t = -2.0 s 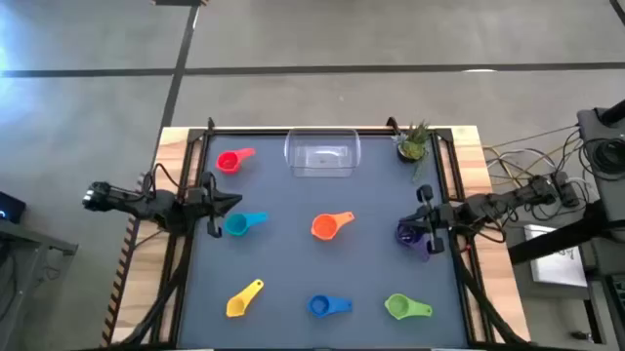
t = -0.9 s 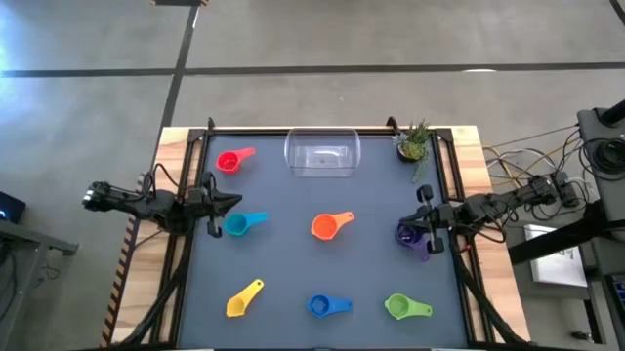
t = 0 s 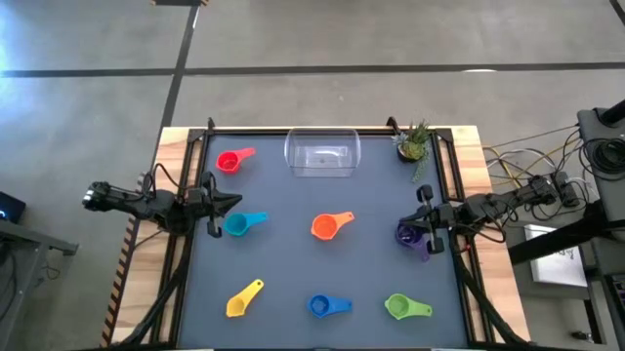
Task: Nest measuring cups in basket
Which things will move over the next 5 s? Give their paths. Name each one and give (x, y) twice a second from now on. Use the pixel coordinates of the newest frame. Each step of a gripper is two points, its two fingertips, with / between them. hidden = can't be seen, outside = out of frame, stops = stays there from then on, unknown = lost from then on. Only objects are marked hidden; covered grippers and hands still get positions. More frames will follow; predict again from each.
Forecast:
robot's left gripper: (242, 197)/(242, 197) (242, 197)/(242, 197) (242, 197)/(242, 197) (241, 196)/(241, 196) (240, 195)/(240, 195) (247, 195)/(247, 195) (288, 203)/(290, 217) (324, 220)/(326, 239) (326, 224)/(328, 242) (324, 229)/(324, 240) (326, 236)/(326, 236)

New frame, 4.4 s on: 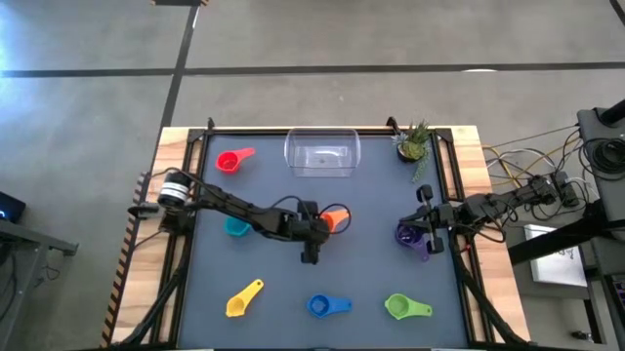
orange measuring cup: (328, 223) (332, 230) (336, 237) (337, 241) (335, 242) (333, 243) (333, 243) (333, 243) (333, 244) (333, 244) (339, 238)
robot's left gripper: (324, 227)/(324, 241) (324, 233)/(324, 233) (331, 258)/(331, 258) (333, 262)/(333, 262) (334, 261)/(333, 262) (326, 263)/(326, 263) (324, 262)/(324, 263) (327, 261)/(327, 262) (326, 264)/(326, 265) (326, 264)/(326, 265) (327, 247)/(323, 258)
robot's right gripper: (397, 225)/(397, 225) (397, 225)/(397, 225) (400, 219)/(400, 219) (395, 211)/(395, 211) (369, 225)/(369, 224) (354, 229)/(354, 224) (359, 222)/(359, 217) (355, 232)/(355, 216) (350, 234)/(349, 221) (349, 228)/(349, 226) (357, 222)/(357, 222)

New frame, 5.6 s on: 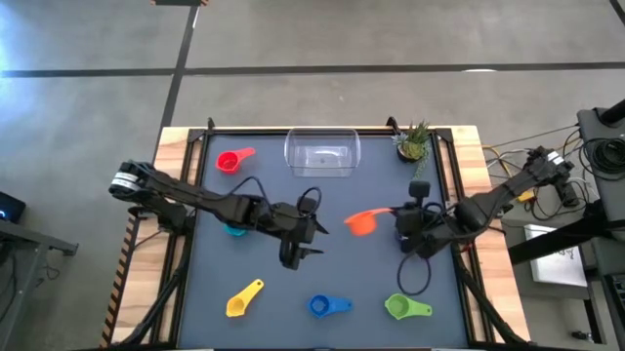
orange measuring cup: (366, 221) (364, 221) (361, 221) (358, 217) (351, 210) (348, 209) (348, 210) (348, 210) (348, 210) (348, 210) (370, 212)
robot's left gripper: (328, 235)/(323, 251) (341, 220)/(340, 237) (350, 220)/(350, 235) (353, 228)/(353, 229) (343, 221)/(343, 221) (342, 222)/(342, 222) (340, 222)/(340, 222) (341, 222)/(341, 222) (340, 222)/(340, 222) (339, 221)/(339, 223) (339, 212)/(338, 225)
robot's right gripper: (391, 210)/(391, 210) (388, 212)/(388, 212) (383, 212)/(383, 212) (381, 214)/(381, 213) (372, 228)/(375, 216) (354, 209)/(358, 197) (348, 201)/(351, 191) (346, 200)/(349, 191) (338, 203)/(341, 195) (340, 199)/(340, 199) (366, 201)/(366, 201)

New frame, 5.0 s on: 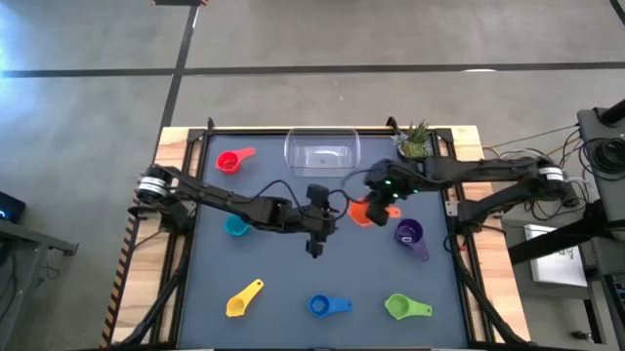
orange measuring cup: (370, 212) (401, 221) (406, 225) (411, 230) (414, 232) (414, 232) (409, 232) (402, 231) (395, 231) (365, 221) (343, 219)
purple measuring cup: (411, 238) (411, 238) (411, 238) (410, 238) (410, 238) (410, 238) (405, 237) (399, 235) (394, 233) (362, 225) (341, 223)
robot's left gripper: (339, 212)/(338, 225) (346, 219)/(345, 234) (348, 225)/(346, 239) (348, 225)/(347, 240) (348, 226)/(346, 241) (348, 227)/(346, 242) (348, 229)/(346, 243) (348, 229)/(346, 243) (348, 229)/(346, 243) (327, 218)/(326, 232) (284, 207)/(284, 217)
robot's right gripper: (366, 201)/(366, 201) (400, 208)/(400, 208) (411, 215)/(411, 215) (415, 219)/(416, 218) (409, 224)/(416, 218) (415, 223)/(424, 217) (410, 224)/(419, 219) (406, 227)/(414, 223) (396, 221)/(396, 220) (368, 205)/(368, 205) (335, 209)/(335, 209)

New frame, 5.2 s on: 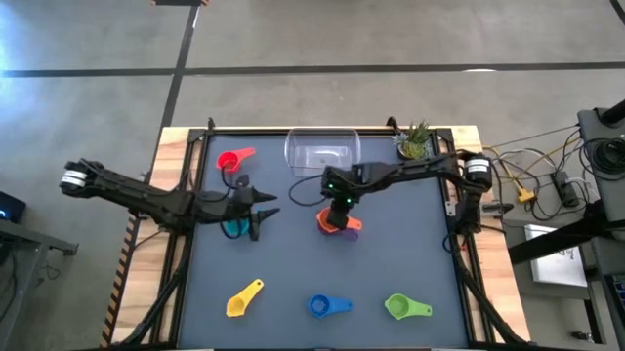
orange measuring cup: (337, 220) (332, 216) (331, 212) stops
red measuring cup: (233, 160) (233, 160) (233, 160) (234, 161) (234, 162) (234, 163) (250, 165) (282, 181) (311, 194) (321, 202) (332, 210)
robot's left gripper: (277, 198)/(280, 208) (265, 190)/(270, 198) (250, 174)/(257, 180) (243, 163)/(250, 168) (234, 163)/(242, 168) (240, 169)/(242, 170) (251, 167)/(251, 167) (281, 195)/(281, 195) (319, 208)/(319, 208) (328, 214)/(328, 214) (327, 213)/(327, 218)
robot's right gripper: (332, 210)/(332, 209) (329, 205)/(331, 202) (335, 203)/(336, 198) (354, 204)/(354, 200) (354, 204)/(355, 200) (354, 204)/(354, 199) (350, 198)/(351, 193) (349, 192)/(351, 182) (364, 185)/(366, 174) stops

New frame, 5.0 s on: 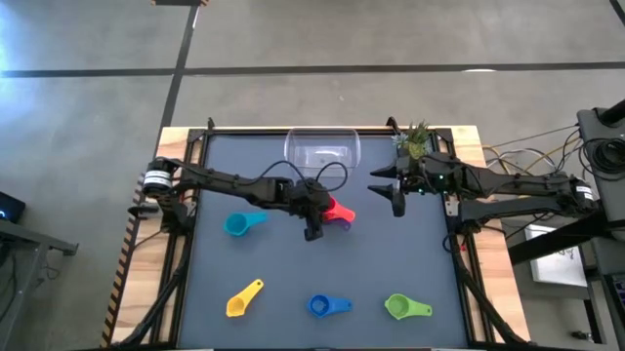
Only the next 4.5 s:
green measuring cup: (405, 307) (405, 307) (405, 307) (405, 307) (405, 307) (405, 307) (405, 307) (405, 307) (397, 297) (361, 237)
robot's left gripper: (327, 213)/(327, 218) (325, 205)/(326, 215) (310, 197)/(311, 206) (296, 196)/(297, 206) (297, 195)/(298, 205) (298, 197)/(298, 207) (297, 198)/(296, 208) (281, 192)/(281, 203) stops
robot's right gripper: (368, 186)/(370, 174) (369, 188)/(371, 177) (368, 197)/(370, 186) (360, 214)/(361, 203) (369, 255)/(368, 242) (386, 285)/(385, 272) (399, 301)/(401, 289) (400, 302)/(403, 290) (397, 291)/(397, 291) (358, 225)/(358, 224)

